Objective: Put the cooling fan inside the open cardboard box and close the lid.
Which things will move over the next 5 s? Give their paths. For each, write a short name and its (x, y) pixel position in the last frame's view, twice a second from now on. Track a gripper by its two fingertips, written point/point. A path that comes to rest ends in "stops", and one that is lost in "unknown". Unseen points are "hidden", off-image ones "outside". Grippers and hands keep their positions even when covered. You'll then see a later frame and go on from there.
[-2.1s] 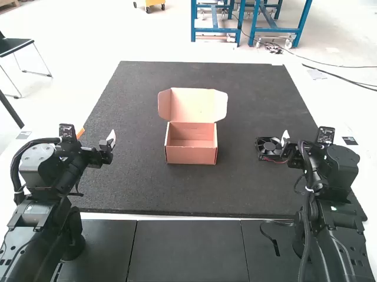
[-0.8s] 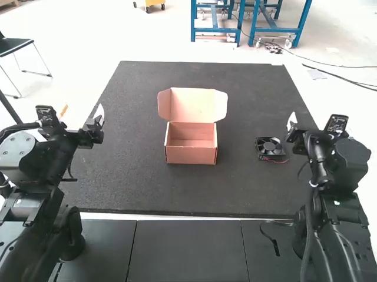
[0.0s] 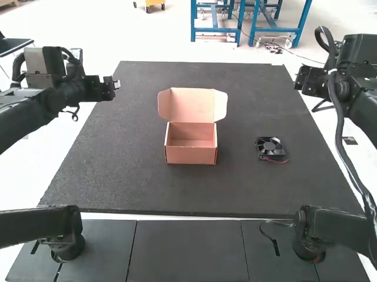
robot's left gripper: (89, 86)/(116, 83) (100, 91)/(124, 92) (123, 96)/(145, 99) (124, 94)/(145, 98) (127, 92)/(146, 96) (127, 94)/(147, 98) (129, 101)/(147, 105) (129, 102)/(147, 105) (128, 99)/(146, 103) stops
robot's right gripper: (298, 79)/(328, 83) (290, 122)/(317, 121) (290, 134)/(315, 133) (287, 138)/(312, 137) (284, 142)/(307, 141) (283, 143)/(305, 143) (278, 145)/(300, 145) (277, 145)/(299, 145) (278, 145)/(301, 145) (282, 150)/(305, 151) (284, 149)/(296, 149)

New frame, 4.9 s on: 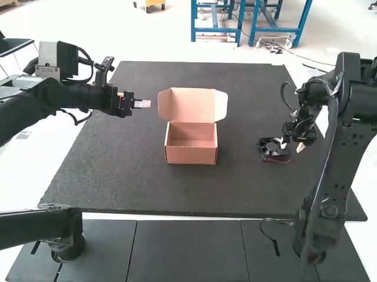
black cooling fan: (273, 149) (274, 149) (270, 138) (268, 118) (254, 106) (232, 104) (209, 102) (194, 118) (190, 120) (189, 125) (189, 128)
robot's left gripper: (128, 99)/(147, 103) (128, 98)/(147, 102) (127, 97)/(146, 101) (120, 109)/(141, 114) (113, 116)/(135, 125) (110, 118)/(133, 127) (109, 113)/(132, 122) (110, 112)/(133, 120) (113, 110)/(136, 118) (121, 107)/(143, 115) (121, 106)/(144, 112)
robot's right gripper: (284, 149)/(298, 150) (284, 149)/(286, 149) (281, 148)/(281, 148) (283, 113)/(283, 113) (264, 102)/(264, 102) (228, 109)/(228, 109) (224, 103)/(224, 103) (209, 118)/(209, 118) (203, 120)/(203, 120) (203, 125)/(203, 125) (202, 128)/(202, 128)

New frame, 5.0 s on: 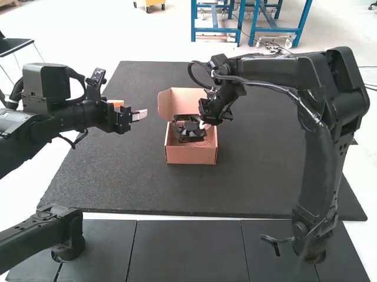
black cooling fan: (189, 128) (191, 131) (194, 129) (193, 129) (192, 127) (191, 129) (192, 136) (192, 142) stops
robot's left gripper: (121, 106)/(144, 112) (120, 104)/(142, 109) (121, 104)/(143, 108) (121, 103)/(143, 108) (121, 102)/(143, 107) (120, 102)/(142, 107) (121, 102)/(143, 107) (121, 102)/(143, 106) (122, 106)/(144, 109) (126, 109)/(150, 111) (127, 108)/(151, 110)
robot's right gripper: (202, 128)/(202, 128) (204, 131)/(204, 131) (207, 130)/(207, 130) (206, 131)/(206, 131) (205, 129)/(205, 129) (204, 129)/(204, 129) (205, 135)/(205, 135) (202, 133)/(206, 134) (196, 122)/(212, 123) (203, 102)/(220, 97) (215, 101)/(232, 96)

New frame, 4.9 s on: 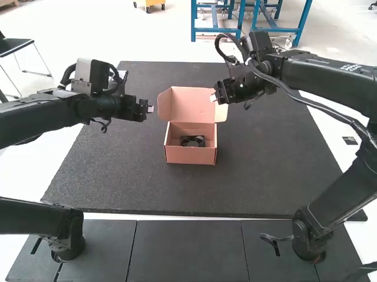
robot's left gripper: (126, 106)/(150, 108) (126, 106)/(150, 108) (121, 105)/(145, 106) (122, 102)/(146, 103) (131, 105)/(154, 107) (138, 102)/(161, 104) (138, 102)/(161, 104) (139, 102)/(161, 104) (138, 103)/(161, 105) stops
robot's right gripper: (213, 100)/(231, 95) (223, 104)/(241, 101) (223, 114)/(239, 111) (222, 108)/(235, 106) (222, 106)/(234, 104) (225, 105)/(230, 104) (226, 105)/(226, 105) (220, 103)/(221, 103) (210, 105)/(210, 105) (211, 108)/(211, 108) (212, 113)/(212, 113)

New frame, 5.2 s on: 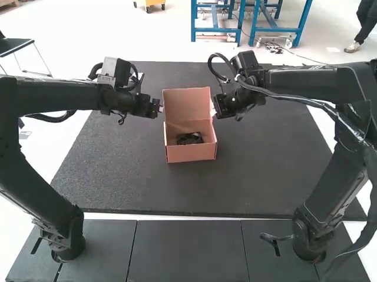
pink cardboard box: (189, 126) (189, 128) (190, 130) (190, 132) (190, 131) (190, 131) (190, 131) (191, 133) (191, 136) (191, 139) (191, 141)
robot's left gripper: (137, 107)/(160, 109) (142, 108)/(164, 111) (140, 110)/(163, 114) (138, 109)/(161, 113) (133, 108)/(156, 111) (127, 96)/(151, 99) (131, 89)/(155, 91) (145, 88)/(168, 91) (152, 103)/(174, 107) (151, 117)/(173, 122) (154, 126)/(175, 131)
robot's right gripper: (213, 114)/(213, 114) (213, 118)/(214, 118) (216, 127)/(216, 127) (217, 133)/(217, 133) (211, 136)/(223, 132) (211, 130)/(226, 125) (217, 110)/(234, 104) (218, 115)/(234, 109) stops

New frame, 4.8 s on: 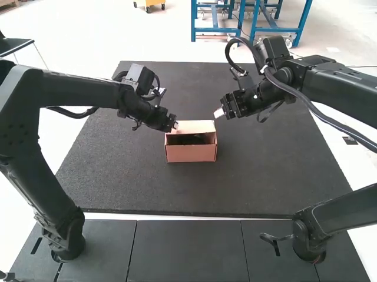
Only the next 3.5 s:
robot's left gripper: (154, 122)/(176, 127) (155, 132)/(176, 137) (154, 134)/(175, 139) (143, 100)/(167, 104) (113, 94)/(139, 98) (90, 104)/(118, 107) (90, 116)/(118, 122) (90, 130)/(117, 134)
robot's right gripper: (218, 116)/(235, 109) (218, 115)/(235, 109) (218, 115)/(235, 109) (218, 106)/(236, 101) (251, 92)/(277, 91) (267, 113)/(292, 113) (265, 133)/(290, 132) (271, 134)/(298, 132)

